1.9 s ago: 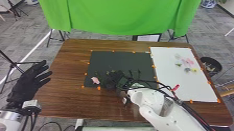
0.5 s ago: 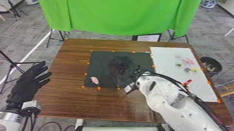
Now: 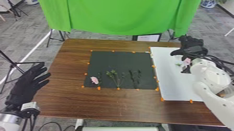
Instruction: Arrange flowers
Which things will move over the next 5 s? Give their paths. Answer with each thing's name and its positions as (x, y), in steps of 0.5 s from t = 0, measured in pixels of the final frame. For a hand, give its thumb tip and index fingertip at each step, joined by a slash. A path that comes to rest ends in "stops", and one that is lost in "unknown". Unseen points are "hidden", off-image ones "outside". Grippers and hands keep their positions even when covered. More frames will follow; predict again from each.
left: (49, 80)/(50, 74) (49, 80)/(51, 74) (49, 80)/(51, 74) (49, 80)/(50, 74) (49, 80)/(51, 74) (50, 80)/(52, 73) (51, 78)/(53, 72) (52, 77)/(54, 71) (53, 76)/(55, 70) (52, 78)/(54, 72) (51, 80)/(53, 74)
right: (171, 54)/(179, 39) (180, 66)/(187, 59) (183, 70)/(188, 65) (184, 72)/(187, 68) (152, 61)/(152, 57) (110, 58)/(108, 54) (93, 63)/(91, 58) (95, 66)/(93, 62) (97, 70)/(96, 66) (125, 62)/(127, 52) (152, 54)/(157, 37)

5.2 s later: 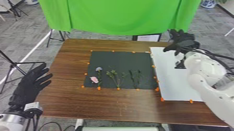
small yellow flower: hidden hidden hidden hidden hidden (113, 56) (110, 60) (109, 63) (109, 64) (110, 66) (111, 69)
left: (51, 81)/(52, 75) (51, 81)/(53, 75) (51, 81)/(53, 75) (52, 82)/(53, 75) (53, 82)/(54, 75) (54, 82)/(55, 75) stops
right: (163, 51)/(170, 31) (173, 59)/(178, 45) (184, 67)/(186, 58) (185, 72)/(186, 67) (152, 65)/(152, 61) (119, 59)/(117, 55) (111, 62)/(108, 58) (110, 65)/(108, 61) (111, 66)/(108, 61) (113, 65)/(109, 59) (130, 56)/(128, 46)

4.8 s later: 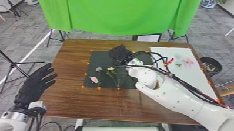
round white flower with green base: (178, 64) hidden hidden hidden hidden hidden hidden (122, 66) (121, 70) stops
right: (115, 64)/(110, 56) (152, 45)/(154, 31) (165, 56)/(166, 47) (178, 67)/(177, 63) (167, 59)/(166, 56) (144, 49)/(143, 44) (123, 64)/(121, 59) (122, 68)/(120, 64) (121, 70)/(118, 64) (145, 66)/(145, 60) (168, 62)/(172, 55)

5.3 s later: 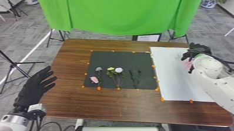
large pink five-petal flower: (188, 63) (188, 63) (184, 61) (162, 61) (140, 62) (136, 62) (135, 63) (136, 63) (135, 63) stops
right: (182, 60)/(189, 52) (185, 68)/(185, 63) (184, 67)/(182, 62) (163, 66)/(161, 61) (142, 66)/(140, 60) (137, 66)/(136, 60) (136, 67)/(136, 61) (136, 68)/(138, 60) (133, 67)/(136, 59) (133, 67)/(135, 58) (135, 66)/(136, 53)

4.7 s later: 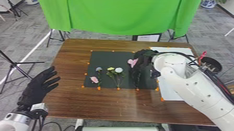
pale grey-white flower: hidden hidden hidden hidden (178, 56) (178, 56) hidden hidden (148, 67) (145, 75) (142, 75)
right: (134, 68)/(135, 57) (136, 65)/(136, 51) (155, 59)/(157, 47) (176, 61)/(175, 55) (178, 63)/(177, 57) (175, 62)/(175, 57) (174, 60)/(173, 56) (166, 62)/(165, 58) (150, 71)/(148, 65) (147, 76)/(145, 72) (148, 77)/(146, 71)

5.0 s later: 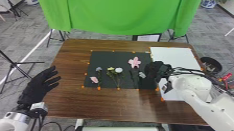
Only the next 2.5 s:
left: (59, 83)/(60, 77) (58, 79)/(59, 72) (61, 75)/(58, 66) (63, 76)/(61, 68) (67, 77)/(65, 69) (70, 77)/(68, 70)
right: (148, 77)/(146, 71) (159, 61)/(159, 49) (169, 64)/(171, 55) (164, 69)/(166, 61) stops

